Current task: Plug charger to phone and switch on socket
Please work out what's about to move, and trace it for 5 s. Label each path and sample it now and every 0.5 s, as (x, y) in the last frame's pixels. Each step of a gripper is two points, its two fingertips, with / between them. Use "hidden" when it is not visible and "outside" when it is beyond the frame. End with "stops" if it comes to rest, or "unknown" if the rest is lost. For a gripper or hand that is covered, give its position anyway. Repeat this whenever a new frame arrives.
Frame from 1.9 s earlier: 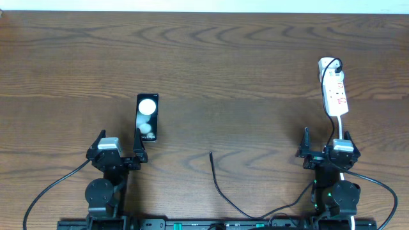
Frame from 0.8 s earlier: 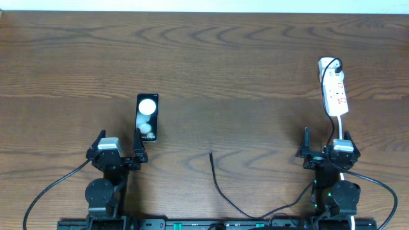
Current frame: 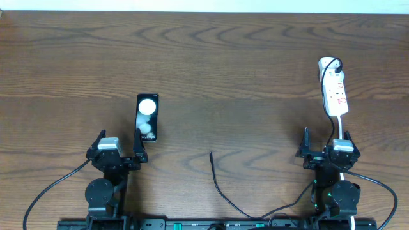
robot's left gripper: (107, 131)/(139, 130) (107, 131)/(139, 130) (107, 131)/(139, 130) (107, 131)/(139, 130) (107, 131)/(139, 130) (107, 131)/(139, 130) (107, 131)/(139, 130) (105, 130)/(138, 129) (91, 96)/(128, 95) (107, 82)/(139, 81) (115, 90)/(145, 89)

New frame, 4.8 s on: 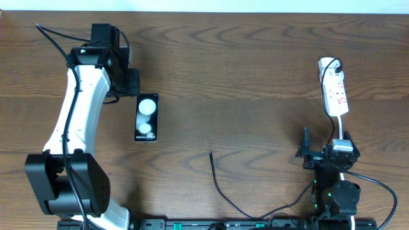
robot's left gripper: (124, 90)/(135, 90) (115, 90)/(147, 90) (123, 103)/(153, 102) (127, 110)/(156, 108) (131, 109)/(160, 107) (134, 115)/(162, 113) (134, 114)/(162, 112) (135, 118)/(162, 116) stops

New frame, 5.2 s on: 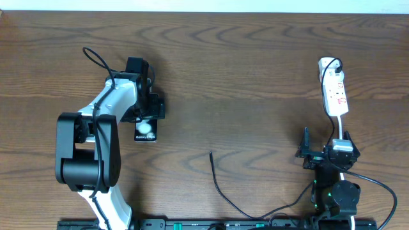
black smartphone: (147, 118) (147, 118) (147, 118) (147, 118) (147, 118) (147, 117) (147, 116) (163, 111) (189, 102) (201, 91) (201, 92)
robot's left gripper: (136, 118)/(160, 116) (137, 117)/(159, 116) (137, 117)/(159, 116) (137, 117)/(158, 116) (138, 117)/(157, 116) (138, 117)/(157, 116) (138, 119)/(157, 117) (145, 103)/(164, 101) (185, 104)/(196, 94) (198, 99)/(201, 78) (198, 100)/(200, 76)

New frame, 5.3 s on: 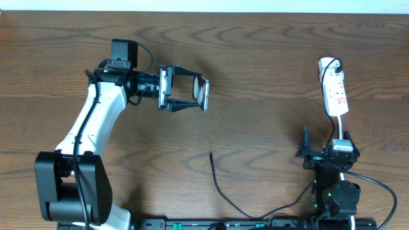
black smartphone: (201, 92) (201, 92) (201, 92) (201, 91) (201, 91) (201, 90) (199, 89) (196, 83) (194, 75) (191, 68) (197, 66)
robot's left gripper: (198, 101)/(200, 76) (198, 101)/(200, 76) (198, 100)/(200, 76) (198, 99)/(200, 75) (198, 99)/(200, 75) (198, 99)/(200, 75) (196, 97)/(199, 74) (192, 91)/(196, 69) (191, 81)/(195, 60) (187, 72)/(191, 53) (194, 74)/(201, 55)
robot's right gripper: (307, 129)/(343, 132) (307, 129)/(343, 132) (307, 129)/(343, 132) (307, 129)/(343, 132) (307, 129)/(343, 132) (307, 129)/(343, 132) (307, 129)/(343, 132) (307, 129)/(343, 132) (307, 129)/(343, 132) (292, 127)/(324, 122) (263, 100)/(282, 85)

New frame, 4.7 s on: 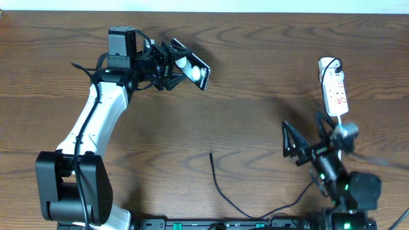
black smartphone: (190, 65) (201, 67) (214, 71) (226, 75) (226, 75) (231, 78) (235, 81) (237, 82) (245, 81) (246, 73) (230, 70)
robot's left gripper: (187, 72)/(192, 53) (196, 74)/(202, 55) (210, 80)/(218, 61) (219, 84)/(228, 66) (218, 83)/(228, 65) (227, 89)/(238, 72) (229, 90)/(240, 73) (227, 94)/(241, 72) (224, 88)/(237, 65) (206, 71)/(215, 53) (206, 61)/(214, 43)
robot's right gripper: (282, 120)/(310, 109) (257, 92)/(271, 81) (232, 100)/(244, 89) (231, 99)/(247, 89) (223, 97)/(242, 90) (226, 93)/(244, 88) (231, 92)/(241, 89) (236, 90)/(236, 90) (245, 88)/(245, 88) (253, 76)/(253, 76) (228, 77)/(228, 77)

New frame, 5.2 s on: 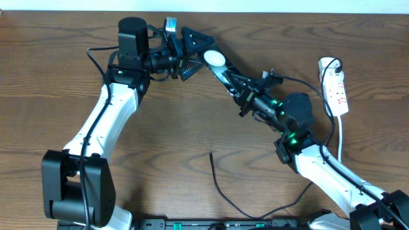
black smartphone: (222, 70) (219, 71) (217, 72) (216, 73) (198, 64) (163, 59) (134, 62) (136, 63) stops
robot's left gripper: (205, 60)/(213, 40) (213, 59)/(220, 42) (214, 52)/(216, 45) (214, 49)/(215, 49) (196, 39)/(196, 38) (132, 32)/(132, 31) (132, 37)/(132, 36) stops
robot's right gripper: (224, 74)/(224, 74) (220, 75)/(220, 76) (219, 76)/(219, 76) (218, 76)/(217, 77) (220, 66)/(212, 89) (211, 78)/(215, 91) (197, 95)/(223, 104) (189, 135)/(219, 138) (196, 166)/(220, 168) (197, 163)/(220, 165) (200, 159)/(219, 161)

